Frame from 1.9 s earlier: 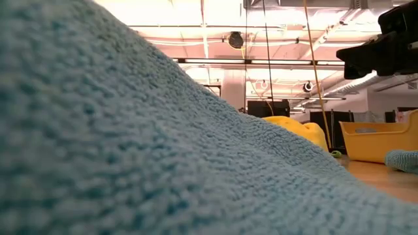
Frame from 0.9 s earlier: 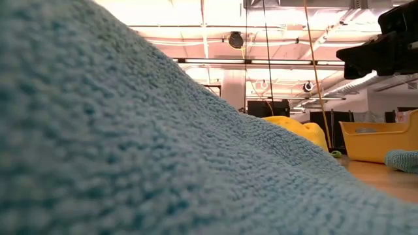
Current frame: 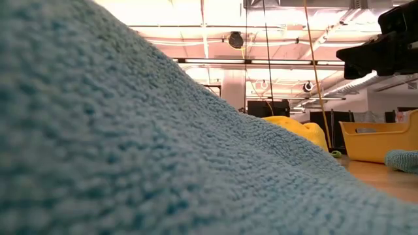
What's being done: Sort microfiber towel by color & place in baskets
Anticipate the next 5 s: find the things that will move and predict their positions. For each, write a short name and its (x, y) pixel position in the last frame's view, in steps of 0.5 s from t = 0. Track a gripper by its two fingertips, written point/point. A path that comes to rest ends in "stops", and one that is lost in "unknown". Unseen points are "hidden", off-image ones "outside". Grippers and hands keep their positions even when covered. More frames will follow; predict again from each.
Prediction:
robot's left gripper: (107, 53)/(105, 52) (108, 51)/(107, 51) (108, 51)/(107, 50) (108, 43)/(107, 42) (105, 1)/(105, 1) outside outside (178, 18)/(177, 17) (178, 18)/(178, 17) (179, 34)/(179, 33) (179, 59)/(179, 58)
robot's right gripper: (336, 54)/(336, 54) (336, 54)/(336, 54) (336, 54)/(336, 54) (336, 54)/(336, 54) (336, 53)/(336, 53) (336, 54)/(336, 54) (336, 55)/(336, 55) (343, 13)/(343, 13) outside (281, 35)/(281, 35) (268, 96)/(268, 96)

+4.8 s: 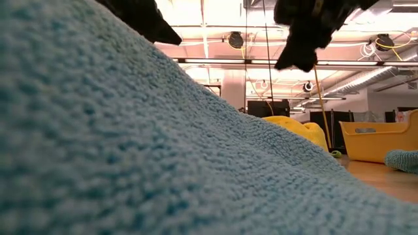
crumpled yellow towel: hidden hidden hidden hidden hidden hidden hidden (212, 87) (214, 77) (214, 64) (217, 37)
robot's left gripper: (180, 45)/(180, 44) (169, 75)/(168, 75) (164, 90)/(159, 88) (157, 111)/(151, 113) (151, 140)/(143, 145) (155, 146)/(154, 147) (171, 107)/(171, 108) (189, 74)/(188, 75) (191, 57)/(190, 57) (178, 57)/(169, 53) (156, 22)/(142, 9)
robot's right gripper: (273, 72)/(273, 72) (268, 104)/(268, 104) (246, 84)/(246, 84) (240, 76)/(240, 76) (239, 76)/(239, 76) (239, 76)/(239, 76) (197, 75)/(202, 77) (185, 66)/(205, 71) (186, 67)/(198, 72) (193, 61)/(195, 61) (206, 28)/(206, 29)

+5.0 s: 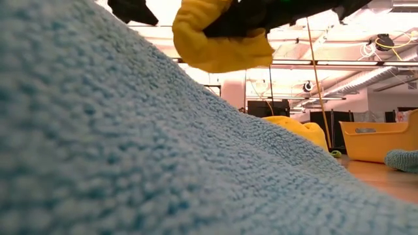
crumpled yellow towel: (217, 38) (215, 26) (222, 18) (229, 11) (230, 10) (230, 6) (214, 2) (202, 6) (197, 6) (195, 4) (194, 2)
robot's left gripper: (157, 24)/(143, 11) (162, 5)/outside outside outside (207, 14)/(202, 15) outside outside outside outside outside outside
robot's right gripper: (206, 30)/(206, 30) (195, 10)/(196, 11) outside outside outside outside/(224, 9) outside/(230, 10) (245, 15)/(252, 29) outside/(266, 4) outside outside

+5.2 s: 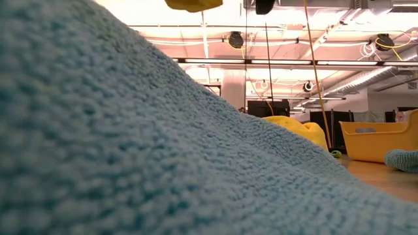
crumpled yellow towel: (193, 1) hidden hidden (192, 1) (205, 3) (221, 5) (226, 5) (228, 4) (229, 4) (234, 5) (217, 3)

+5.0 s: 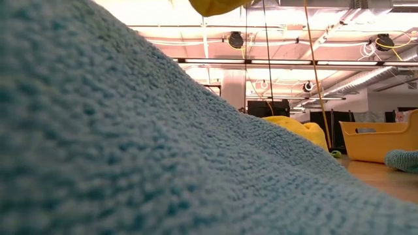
crumpled yellow towel: (217, 3) (180, 14) (149, 24) (138, 27) (137, 28) (132, 35) (114, 55) hidden hidden hidden hidden
robot's left gripper: outside outside (143, 17)/(144, 17) (137, 23)/(137, 23) (137, 24)/(137, 24) (135, 28)/(136, 29) (130, 51)/(130, 53) (115, 74)/(116, 76) (109, 80)/(109, 82) (108, 84)/(108, 86) (106, 85)/(108, 88)

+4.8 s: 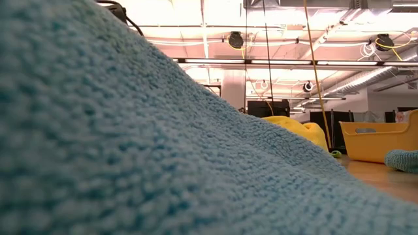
crumpled yellow towel: (291, 137) (291, 137) (291, 137) (291, 137) (291, 137) (292, 137) (292, 138) (293, 138) (301, 145) (294, 140) (254, 90)
robot's left gripper: (106, 85)/(107, 87) (106, 85)/(108, 89) (102, 86)/(108, 95) (104, 86)/(109, 95) (134, 71)/(138, 76) (142, 58)/(144, 60) (144, 62)/(145, 65) (147, 63)/(149, 65) (148, 63)/(149, 64) (150, 61)/(151, 62) (155, 58)/(155, 55)
robot's right gripper: outside outside outside outside (244, 28)/(252, 41) (280, 116)/(287, 112) (293, 133)/(301, 126) (286, 115)/(293, 116) (286, 147)/(293, 153) (286, 154)/(286, 155) (243, 100)/(243, 101)

